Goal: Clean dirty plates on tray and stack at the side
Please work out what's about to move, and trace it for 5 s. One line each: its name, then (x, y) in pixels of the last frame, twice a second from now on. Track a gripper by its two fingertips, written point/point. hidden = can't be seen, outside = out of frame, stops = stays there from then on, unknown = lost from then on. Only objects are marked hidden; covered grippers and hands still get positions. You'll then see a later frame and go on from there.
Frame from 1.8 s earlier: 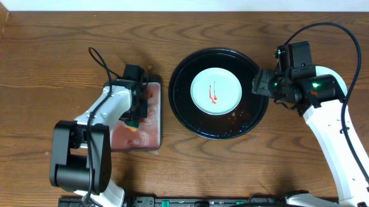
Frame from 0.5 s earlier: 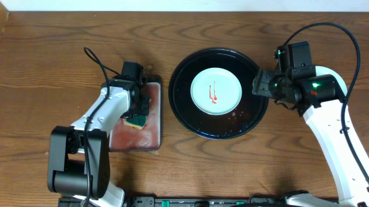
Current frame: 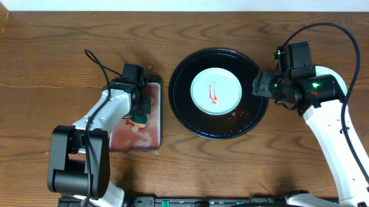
pale green plate: (216, 91) (216, 91) (216, 91) (216, 91) (216, 91) (216, 91) (216, 91) (214, 93) (203, 96) (198, 97) (197, 96)
green and yellow sponge: (137, 113) (137, 109) (137, 107) (134, 108) (132, 109) (132, 109) (134, 106) (148, 94) (186, 96) (202, 96) (198, 95)
robot's left gripper: (137, 109)/(139, 109) (136, 105)/(137, 105) (135, 102)/(136, 102) (130, 105)/(131, 105) (125, 105)/(126, 105) (125, 105)/(126, 105) (126, 105)/(127, 105) (147, 84)/(149, 84) (200, 94)/(201, 94) (201, 96)/(202, 96) (191, 96)/(192, 96)
robot's right gripper: (255, 83)/(273, 87) (255, 83)/(273, 87) (255, 83)/(273, 87) (255, 83)/(273, 87) (255, 83)/(273, 87) (240, 91)/(253, 94) (240, 97)/(245, 97) (239, 97)/(239, 97) (222, 98)/(222, 98) stops

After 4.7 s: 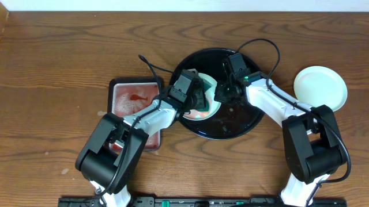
green and yellow sponge: (201, 96) (196, 94) (191, 93) (193, 91) (196, 90) (190, 90) (184, 94) (188, 97) (198, 97) (196, 95) (185, 95)
round black tray: (219, 93) (218, 94) (218, 95) (218, 95) (219, 95) (218, 95) (217, 95) (217, 95) (217, 95) (215, 95) (211, 96)
robot's left gripper: (199, 96)/(201, 96) (188, 96)/(190, 96) (181, 93)/(183, 93) (193, 91)/(194, 91) (198, 91)/(199, 90) (187, 89)/(188, 89) (178, 98)/(179, 98) (189, 97)/(191, 97) (199, 96)/(200, 96) (201, 96)/(202, 96) (180, 93)/(182, 93)

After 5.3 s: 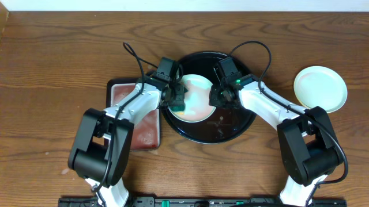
pale green plate: (193, 98) (193, 99) (193, 100) (195, 101) (197, 103) (197, 103) (196, 102) (211, 94) (237, 84) (248, 73) (245, 67)
green and yellow sponge: (178, 98) (158, 96) (140, 104) (133, 114) stops
robot's left gripper: (174, 99)/(176, 98) (162, 85)/(163, 85) (129, 100)/(130, 100) (126, 112)/(140, 109) (123, 104)/(144, 99) (118, 100)/(140, 95) stops
robot's right gripper: (217, 102)/(217, 102) (217, 103)/(217, 103) (218, 104)/(218, 104) (219, 105)/(219, 105) (221, 107)/(223, 108) (219, 102)/(225, 103) (220, 102)/(220, 102) (233, 97)/(233, 97) (265, 78)/(265, 78) (266, 70)/(266, 70) (257, 63)/(257, 63)

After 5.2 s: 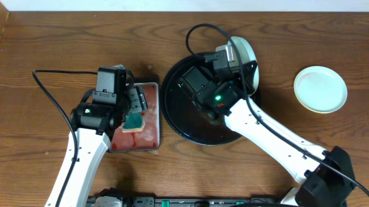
pale green plate: (243, 66) (241, 69) (241, 69) (233, 80) (237, 81) (291, 83) (323, 87) stops
robot's left gripper: (118, 100)/(141, 95) (118, 100)/(141, 95) (118, 100)/(141, 95) (118, 100)/(141, 95) (118, 100)/(141, 95) (118, 101)/(141, 96) (118, 101)/(141, 96) (118, 101)/(141, 96) (116, 108)/(141, 107) (123, 144)/(147, 149) (123, 144)/(147, 149)
robot's right gripper: (254, 63)/(254, 63) (251, 64)/(251, 64) (251, 63)/(251, 63) (248, 78)/(248, 78) (258, 80)/(258, 80) (336, 86)/(336, 86) (351, 101)/(351, 101) (336, 96)/(345, 108) (310, 102)/(324, 111) (285, 147)/(316, 153) (275, 157)/(301, 167)

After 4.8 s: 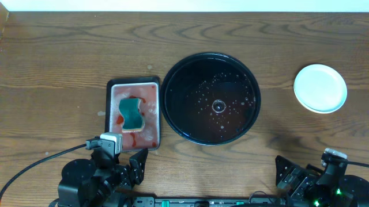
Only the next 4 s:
robot's left gripper: (123, 144)/(147, 149) (123, 144)/(147, 150) (110, 121)/(136, 126) (116, 117)/(139, 121) stops
robot's right gripper: (277, 157)/(305, 166) (275, 157)/(299, 167) (275, 157)/(299, 167) (274, 157)/(299, 167) (274, 157)/(299, 167) (275, 155)/(300, 164) (265, 131)/(294, 129) (254, 130)/(280, 125) (254, 130)/(280, 125)

